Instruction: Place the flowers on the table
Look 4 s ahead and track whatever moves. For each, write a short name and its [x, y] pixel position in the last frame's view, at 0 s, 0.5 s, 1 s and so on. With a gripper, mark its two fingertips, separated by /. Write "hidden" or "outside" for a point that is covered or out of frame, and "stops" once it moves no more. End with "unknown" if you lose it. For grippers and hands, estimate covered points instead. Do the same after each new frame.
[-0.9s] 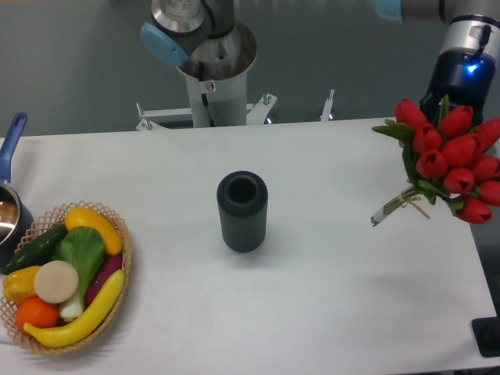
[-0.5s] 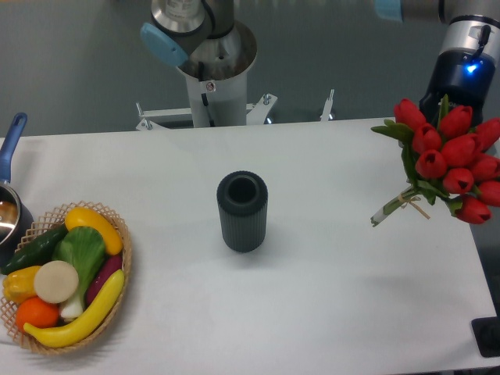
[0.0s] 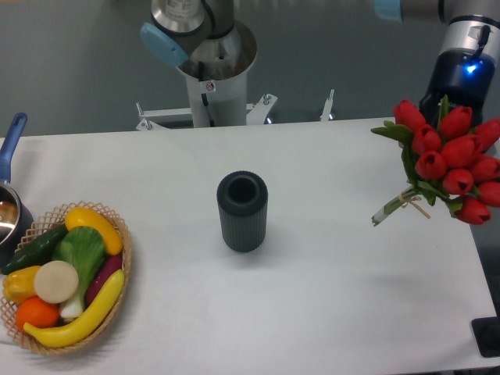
red tulip bouquet: [445, 163] [441, 176] [404, 216] [373, 246] [345, 272] [331, 284] [323, 295] stops
gripper: [439, 189]/[411, 181] [443, 193]/[415, 187] [416, 214]/[391, 208] [393, 236]/[371, 228] [371, 259]/[352, 249] [358, 270]/[341, 260] [346, 278]/[329, 266] [365, 287]/[329, 263] [422, 264]/[374, 243]

